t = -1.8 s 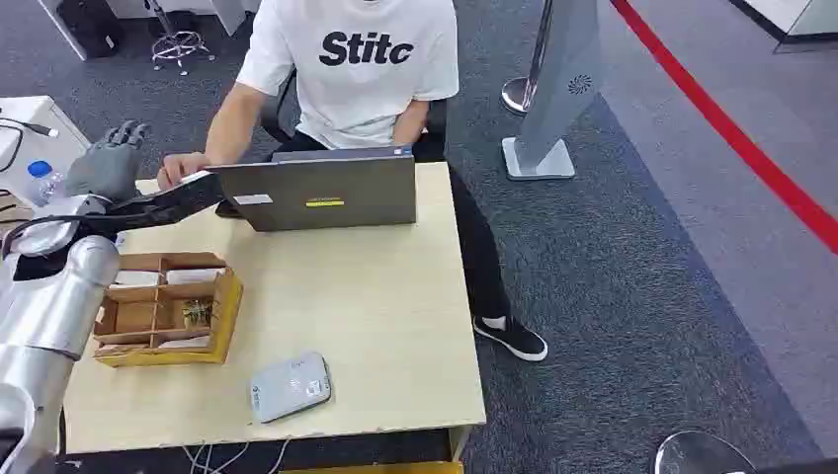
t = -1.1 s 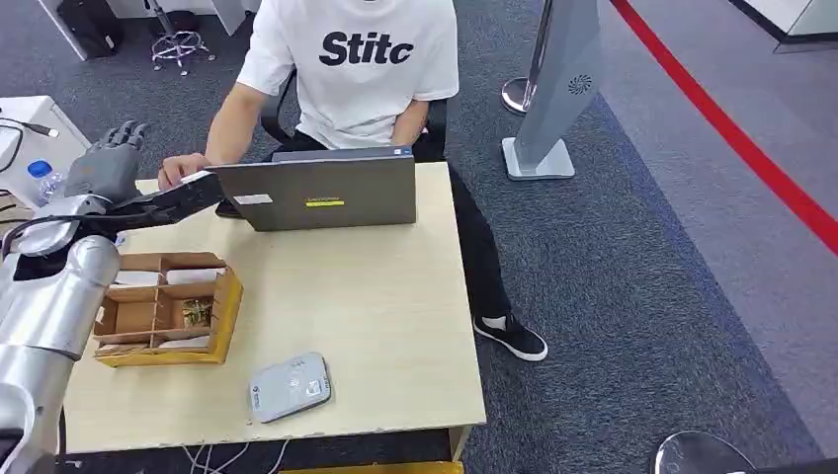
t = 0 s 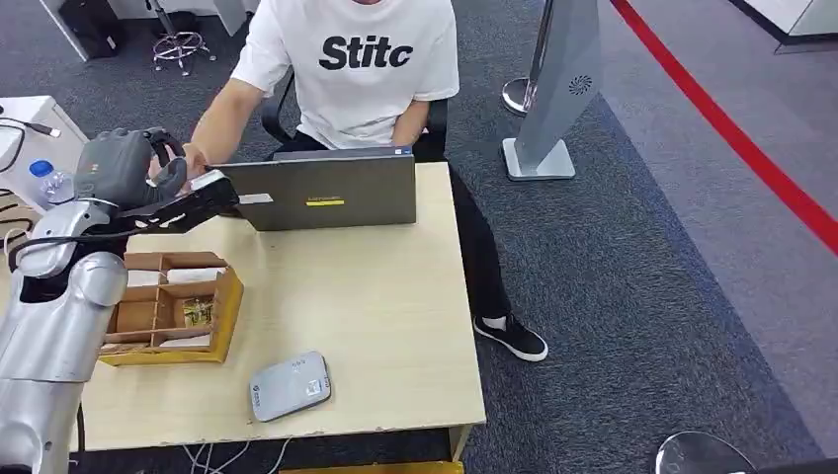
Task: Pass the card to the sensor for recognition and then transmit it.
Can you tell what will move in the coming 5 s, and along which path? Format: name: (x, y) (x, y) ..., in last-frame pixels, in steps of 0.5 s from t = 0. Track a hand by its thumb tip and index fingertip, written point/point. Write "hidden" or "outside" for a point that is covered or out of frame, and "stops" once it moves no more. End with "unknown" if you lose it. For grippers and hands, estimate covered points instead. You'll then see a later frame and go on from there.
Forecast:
white ID card: (165, 168) (162, 170) (160, 175) (207, 251) (254, 326) (284, 371) (266, 376) (208, 372) (210, 375) (220, 379) (227, 380)
left robot hand: (181, 161)/(178, 149) (177, 162)/(175, 152) (170, 162)/(170, 152) (208, 241)/(206, 230) (245, 319)/(242, 309) (272, 364)/(270, 354) (247, 365)/(245, 356) (189, 363)/(185, 355) (192, 365)/(188, 357) (204, 368)/(200, 360) (212, 369)/(208, 361)
human hand: (174, 169)/(155, 164) (168, 174)/(149, 172) (175, 160)/(158, 139) (204, 145)/(190, 136) (233, 130)/(221, 132) (249, 140)/(239, 146) (264, 164)/(253, 168) stops

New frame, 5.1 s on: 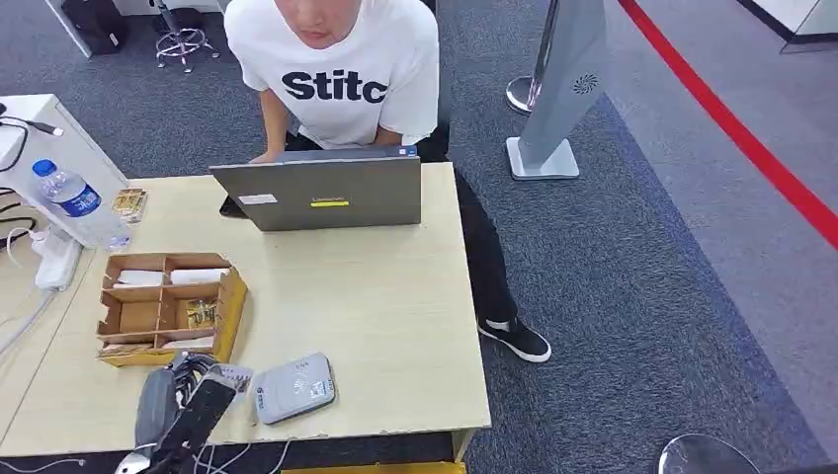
white ID card: (228, 380) (223, 371) (181, 335) (113, 281) (72, 242) (152, 185) (158, 202) (187, 190) (200, 181) (195, 193) (195, 197)
left robot hand: (213, 369)/(209, 361) (211, 360)/(208, 352) (172, 326)/(170, 318) (109, 275)/(110, 266) (72, 236)/(72, 225) (55, 262)/(30, 175) (55, 259)/(27, 166) (80, 355)/(78, 263) (89, 427)/(103, 333) (95, 432)/(103, 341) (96, 433)/(103, 343)
human hand: (266, 166)/(249, 170) (230, 162)/(218, 166) (182, 182)/(168, 184) (126, 220)/(107, 217) (89, 234)/(68, 229) (155, 177)/(139, 187) (153, 175)/(135, 194) (196, 178)/(181, 187) (213, 174)/(202, 179) (206, 188)/(195, 200) (218, 167)/(206, 173)

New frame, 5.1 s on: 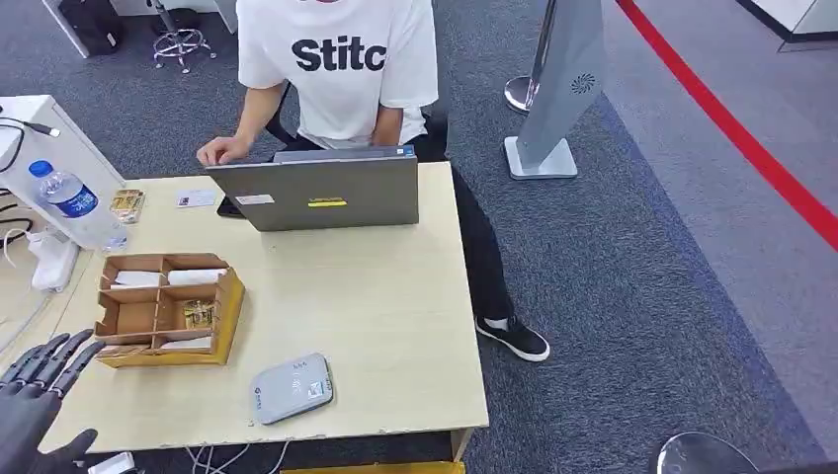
left robot hand: (96, 433)/(103, 343) (94, 428)/(98, 339) (100, 406)/(85, 324) (103, 400)/(82, 320) (108, 394)/(85, 316) (121, 375)/(103, 297) (130, 364)/(115, 285) (131, 363)/(117, 284) (127, 359)/(119, 305) (123, 355)/(121, 325) (118, 349)/(119, 335)
human hand: (221, 161)/(209, 165) (228, 166)/(212, 170) (228, 167)/(213, 171) (228, 168)/(213, 172) (218, 171)/(203, 175) (168, 189)/(153, 192) (138, 199)/(123, 203) (139, 199)/(124, 203) (141, 197)/(120, 199) (144, 194)/(116, 196) (146, 199)/(111, 201)

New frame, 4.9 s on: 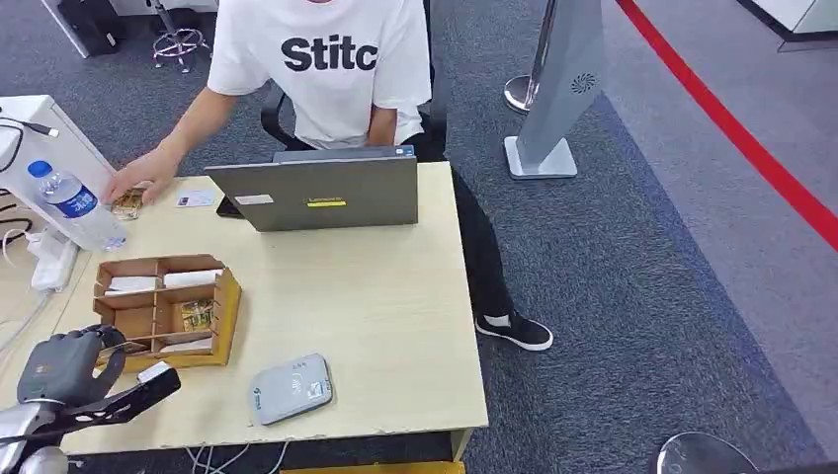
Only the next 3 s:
gold printed card: (123, 348) (102, 314) (30, 223) (44, 214) (69, 209) (102, 207) (135, 204)
stack of gold cards: (127, 199) (128, 185) (100, 139) (93, 182) (100, 194) (116, 184) (132, 175)
left robot hand: (120, 352)/(122, 338) (95, 316)/(94, 302) (24, 227)/(19, 213) (26, 224)/(23, 210) (26, 248)/(20, 230) (23, 290)/(12, 265) (21, 333)/(3, 300)
human hand: (145, 200)/(107, 200) (142, 186)/(116, 188) (105, 150)/(84, 145) (76, 186)/(67, 199) (81, 197)/(73, 214) (110, 191)/(95, 203) (139, 184)/(117, 192)

